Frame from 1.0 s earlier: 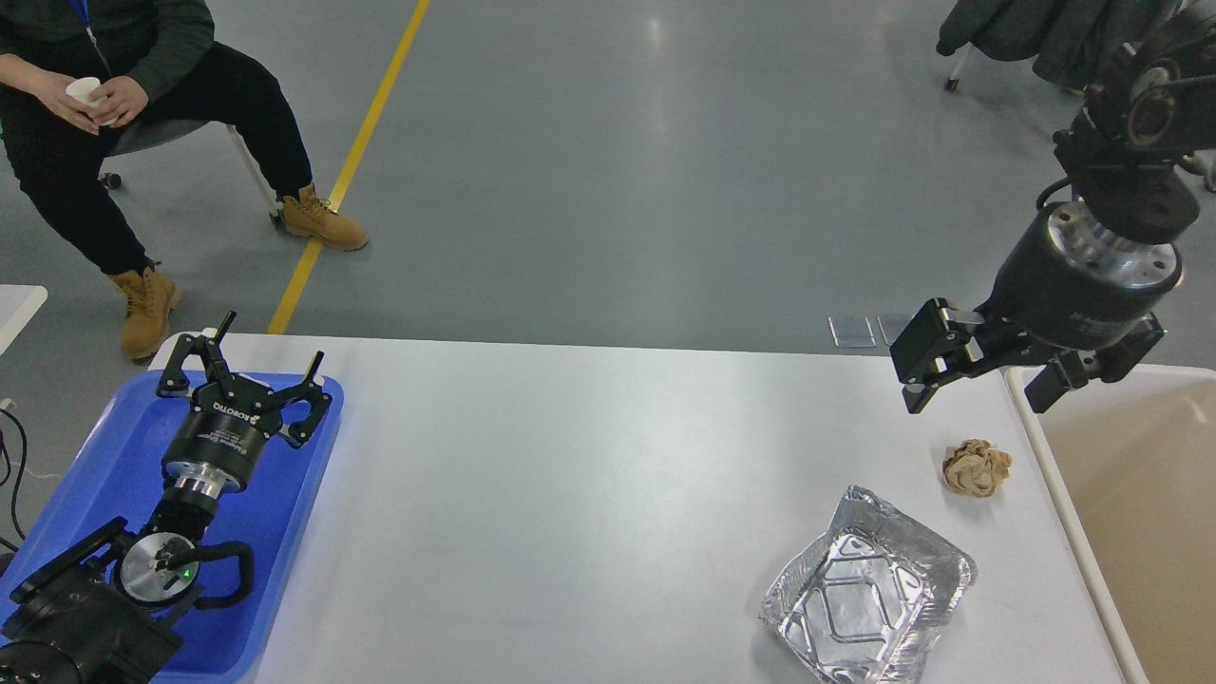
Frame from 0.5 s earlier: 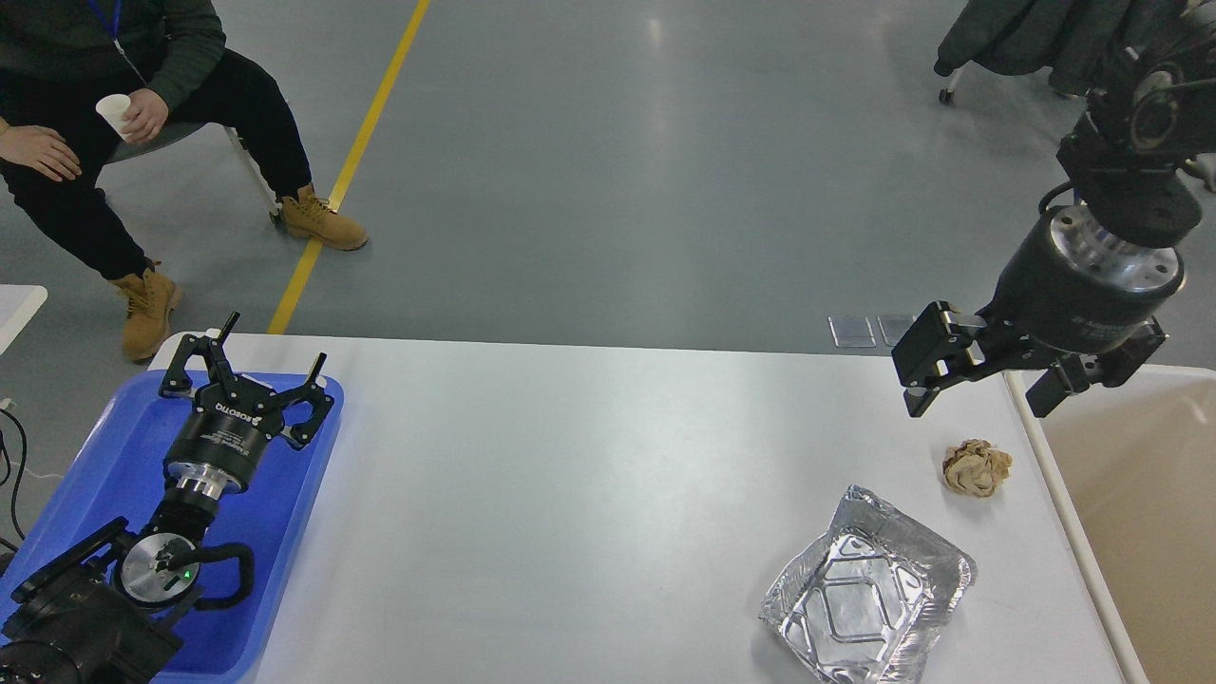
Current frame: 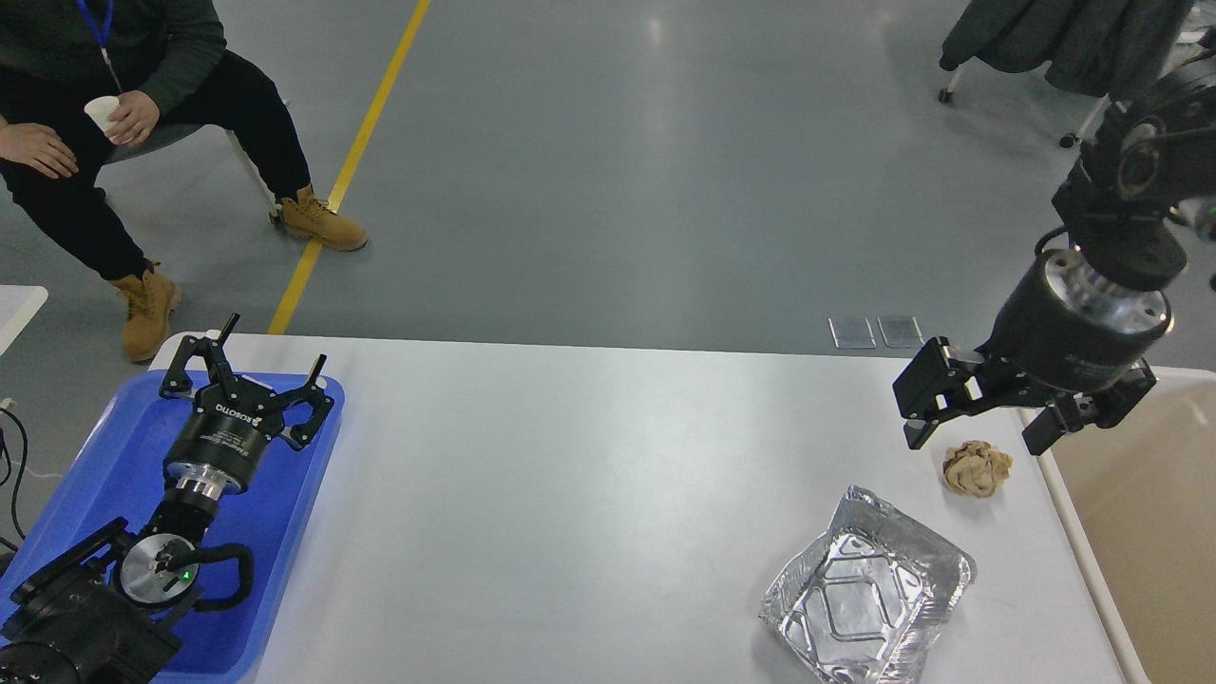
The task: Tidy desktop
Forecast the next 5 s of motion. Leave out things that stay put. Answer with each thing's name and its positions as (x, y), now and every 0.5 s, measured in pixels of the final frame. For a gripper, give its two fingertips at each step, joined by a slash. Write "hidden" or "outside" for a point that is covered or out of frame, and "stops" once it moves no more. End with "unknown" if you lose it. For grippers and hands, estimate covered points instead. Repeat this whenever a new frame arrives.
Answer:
aluminum foil tray: (866, 595) (866, 595) (866, 595) (866, 595) (866, 595) (866, 595) (891, 602) (923, 610) (1003, 557) (1149, 352) hidden
robot's right gripper: (897, 434)/(1001, 443) (909, 488)/(1005, 504) (891, 542)/(979, 568) (899, 592)/(984, 622) (890, 603)/(972, 632) (920, 623)/(920, 623) (919, 628)/(919, 628) (942, 605)/(942, 605) (1041, 510)/(1041, 510) (1180, 345)/(1180, 345) outside

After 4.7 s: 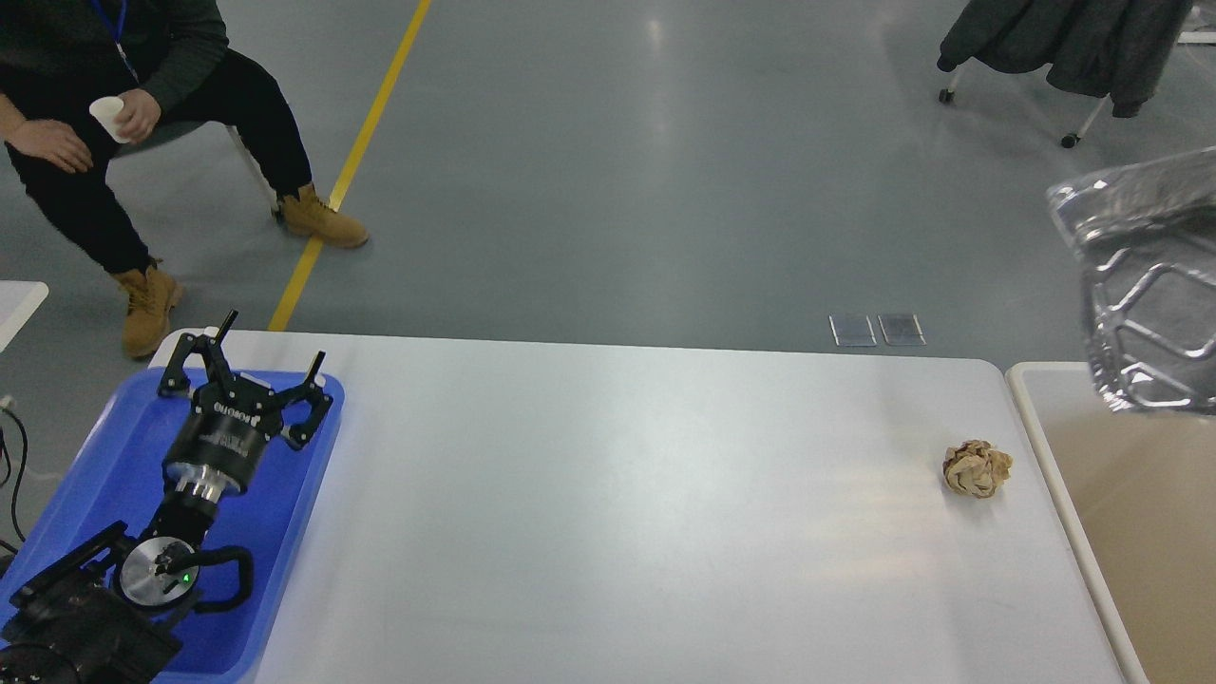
aluminum foil tray: (1201, 285) hidden hidden hidden (1201, 536) hidden hidden hidden hidden hidden hidden
robot's right gripper: outside outside outside outside outside outside outside outside outside (1086, 192)/(1181, 224) (971, 317)/(1078, 318)

